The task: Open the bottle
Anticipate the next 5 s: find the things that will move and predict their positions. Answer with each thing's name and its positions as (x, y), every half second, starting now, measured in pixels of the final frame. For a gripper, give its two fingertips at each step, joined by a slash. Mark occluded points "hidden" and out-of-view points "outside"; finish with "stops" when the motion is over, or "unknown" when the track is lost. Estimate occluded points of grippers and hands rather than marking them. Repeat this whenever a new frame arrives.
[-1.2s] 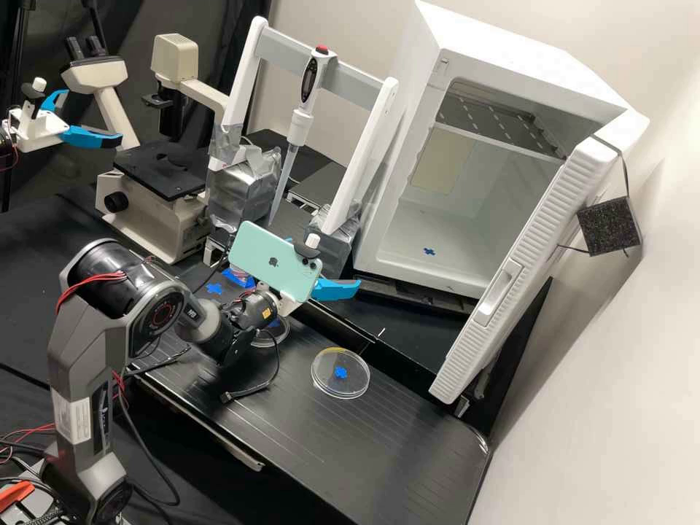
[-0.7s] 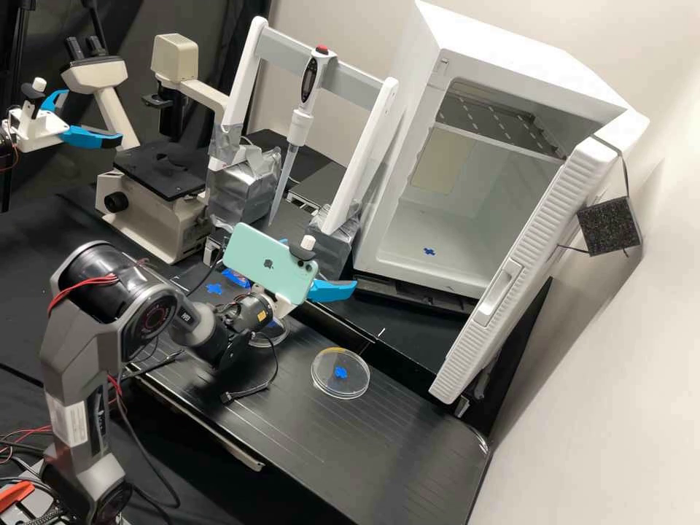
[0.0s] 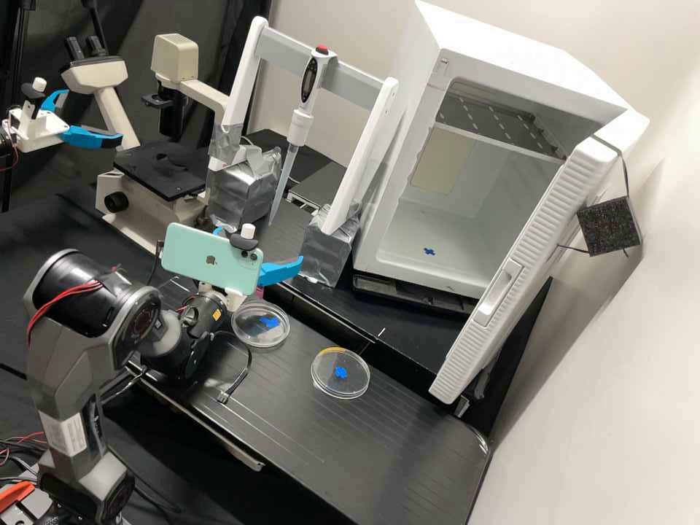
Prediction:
robot's right gripper: (305, 258)/(222, 226) (301, 260)/(217, 231) (266, 245)/(255, 241) (265, 249)/(253, 245) (264, 250)/(253, 246) (261, 251)/(250, 247) (259, 250)/(247, 247) (258, 250)/(246, 246) (258, 244)/(246, 240) (268, 231)/(256, 227) (238, 255)/(225, 252)

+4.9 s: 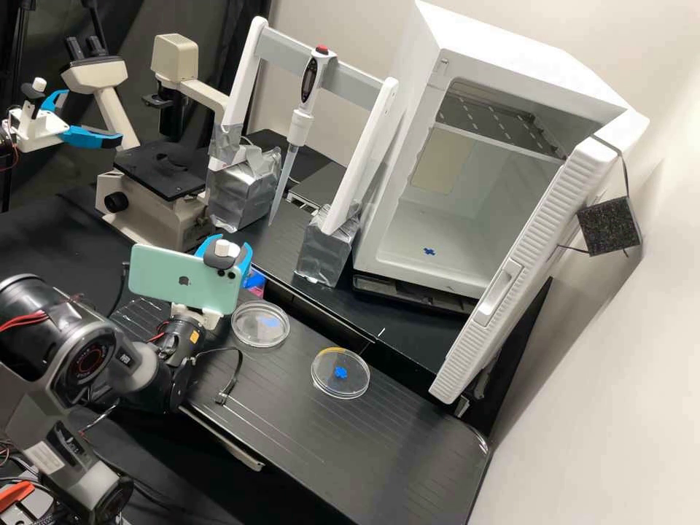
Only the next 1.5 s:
robot's right gripper: (242, 246)/(230, 242) (232, 274)/(219, 271) (268, 293)/(176, 267) (275, 274)/(177, 248)

